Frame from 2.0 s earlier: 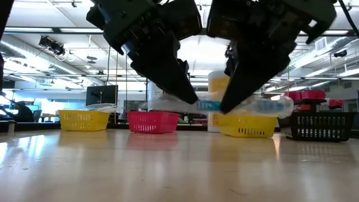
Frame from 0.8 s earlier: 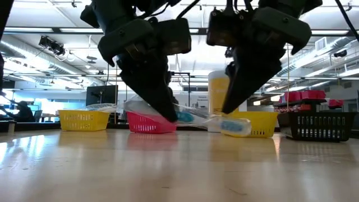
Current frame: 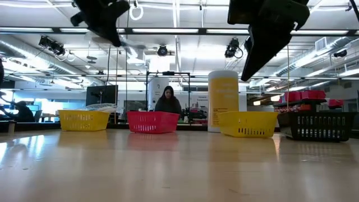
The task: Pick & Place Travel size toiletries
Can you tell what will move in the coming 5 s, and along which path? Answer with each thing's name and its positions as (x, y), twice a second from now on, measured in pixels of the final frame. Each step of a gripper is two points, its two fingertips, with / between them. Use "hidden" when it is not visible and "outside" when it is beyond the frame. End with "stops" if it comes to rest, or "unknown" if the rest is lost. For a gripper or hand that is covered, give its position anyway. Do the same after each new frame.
blue toothbrush in clear wrapper: (116, 43) (106, 68) (97, 92) (91, 112) (94, 111) stops
robot's left gripper: (118, 46)/(119, 46) (103, 80)/(104, 80) (101, 101)/(102, 101) (84, 117)/(88, 117) (93, 107)/(100, 109) (84, 113)/(91, 115) (94, 100)/(102, 101) (124, 85)/(130, 79) (119, 78)/(124, 68) (120, 88)/(127, 80) (144, 63)/(150, 51)
robot's right gripper: (246, 79)/(244, 81) (241, 78)/(239, 79) (235, 78)/(235, 80) (235, 78)/(234, 80) (235, 78)/(234, 80) (235, 78)/(234, 80) (235, 78)/(234, 80) (234, 77)/(235, 80) (241, 76)/(242, 83) (336, 79)/(327, 91) outside

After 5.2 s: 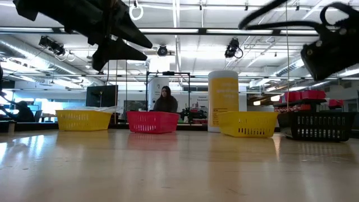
small white toothpaste tube: hidden hidden hidden (219, 62) (202, 62) (185, 61) (175, 57) (174, 58) (174, 59) (166, 75) (158, 91)
robot's left gripper: (147, 58)/(152, 46) (148, 56)/(153, 45) (148, 56)/(153, 45) (153, 43)/(157, 30) (171, 62)/(177, 53) (174, 76)/(183, 68) (174, 78)/(183, 71) (176, 76)/(180, 73) (178, 75)/(178, 75) (166, 94)/(167, 94) (158, 105)/(158, 105)
robot's right gripper: outside outside (351, 128)/(345, 130) (194, 52)/(195, 58) (176, 61)/(180, 64) (175, 57)/(179, 60) (169, 47)/(173, 51) (169, 48)/(174, 53) (168, 49)/(175, 56) (200, 75)/(209, 79) (211, 81)/(217, 84)

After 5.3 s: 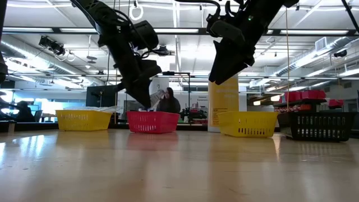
small white toothpaste tube: (153, 100) (148, 107) (150, 115) hidden hidden hidden hidden hidden hidden hidden hidden
robot's left gripper: (149, 107)/(150, 107) (142, 115)/(142, 115) (139, 125)/(139, 125) (147, 110)/(151, 109) (134, 76)/(138, 74) (71, 57)/(75, 54) outside/(6, 59) outside outside outside outside

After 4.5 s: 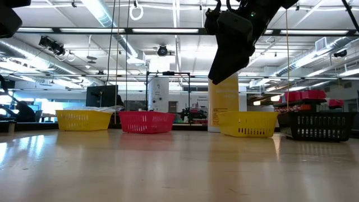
clear-wrapped toiletry packet: hidden hidden hidden hidden hidden hidden (29, 90) (102, 61) (192, 25) (191, 29) (189, 32)
robot's left gripper: outside outside outside outside outside outside outside (142, 53)/(146, 46) (187, 37)/(189, 29) (192, 41)/(194, 33) (193, 40)/(195, 33)
robot's right gripper: (210, 79)/(214, 84) (210, 78)/(213, 83) (210, 77)/(214, 83) (209, 76)/(213, 83) (208, 76)/(212, 82) (208, 74)/(211, 82) (209, 71)/(208, 78) (215, 40)/(205, 55) (217, 12)/(202, 36) (203, 5)/(192, 27) (204, 21)/(199, 32)

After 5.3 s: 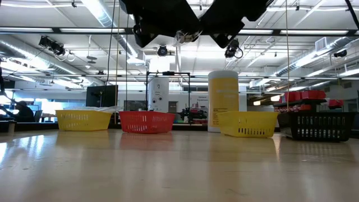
clear-wrapped toiletry packet: (188, 34) (188, 34) (199, 44) (240, 75) (290, 77) (316, 98) (315, 122) hidden hidden hidden hidden
robot's left gripper: (197, 36)/(199, 27) (197, 36)/(200, 28) (197, 37)/(202, 25) (196, 43)/(204, 29) (195, 44)/(205, 32) (195, 43)/(204, 33) (194, 43)/(204, 34) (194, 43)/(203, 34) (171, 27)/(177, 16) (123, 2)/(123, 0) outside
robot's right gripper: (204, 25)/(201, 32) (206, 23)/(202, 30) (211, 30)/(208, 36) (248, 72)/(245, 76) (294, 68)/(292, 69) (324, 92)/(323, 92) (314, 122)/(314, 119) (312, 106)/(310, 102) (278, 75)/(277, 77) (255, 30)/(255, 31) (250, 18)/(250, 18)

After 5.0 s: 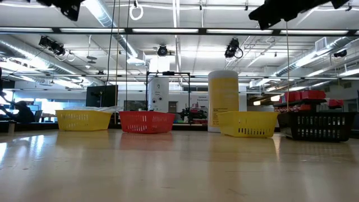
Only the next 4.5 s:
robot's left gripper: outside (76, 13)/(76, 13) (74, 26)/(74, 26) (70, 24)/(70, 24) (70, 26)/(69, 26) (68, 30)/(66, 29) stops
robot's right gripper: (250, 18)/(250, 18) (271, 21)/(271, 22) (283, 34)/(283, 34) (287, 44)/(286, 44) stops

